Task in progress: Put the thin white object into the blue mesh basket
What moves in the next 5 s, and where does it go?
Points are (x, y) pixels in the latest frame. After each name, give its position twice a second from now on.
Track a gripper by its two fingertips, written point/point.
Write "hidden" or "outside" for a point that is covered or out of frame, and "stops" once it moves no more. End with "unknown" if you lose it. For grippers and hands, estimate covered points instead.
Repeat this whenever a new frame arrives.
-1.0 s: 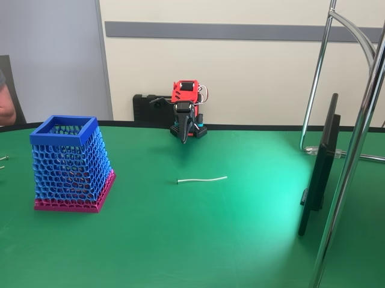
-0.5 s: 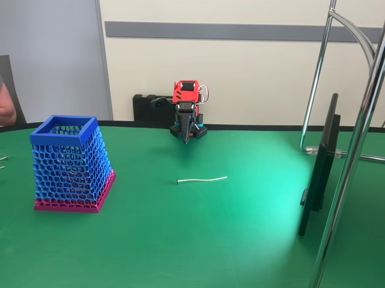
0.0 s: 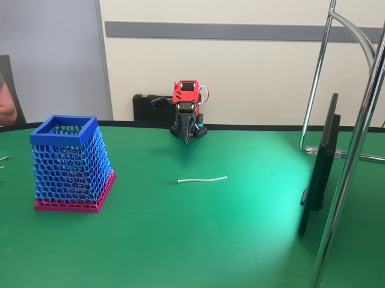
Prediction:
thin white wick with metal tab: (202, 179) (202, 179) (202, 179) (202, 179) (202, 179) (202, 179) (202, 179) (202, 179) (200, 178) (187, 169) (143, 140)
gripper: (185, 145)/(185, 145) (186, 145)/(186, 145) (185, 146)/(185, 146) (182, 142)/(182, 142) (179, 147)/(179, 147) (176, 158)/(178, 160) (181, 171)/(184, 175) (182, 179)/(184, 183) (180, 180)/(181, 183) (174, 179)/(174, 179) (125, 130)/(125, 130)

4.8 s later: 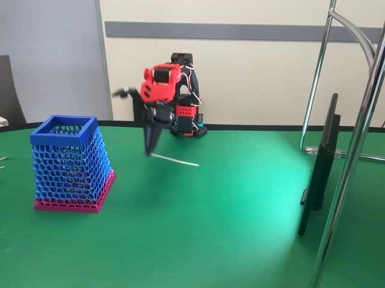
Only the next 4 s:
thin white wick with metal tab: (173, 160) (99, 110) (58, 95) (71, 115) (78, 125) (79, 144) (75, 174) stops
gripper: (150, 160)/(151, 160) (84, 85)/(85, 85) (49, 65)/(49, 65) (59, 92)/(60, 92) (80, 103)/(82, 104) (100, 112)/(105, 113) (132, 116)/(138, 115) (168, 120)/(173, 118) (177, 135)/(177, 135)

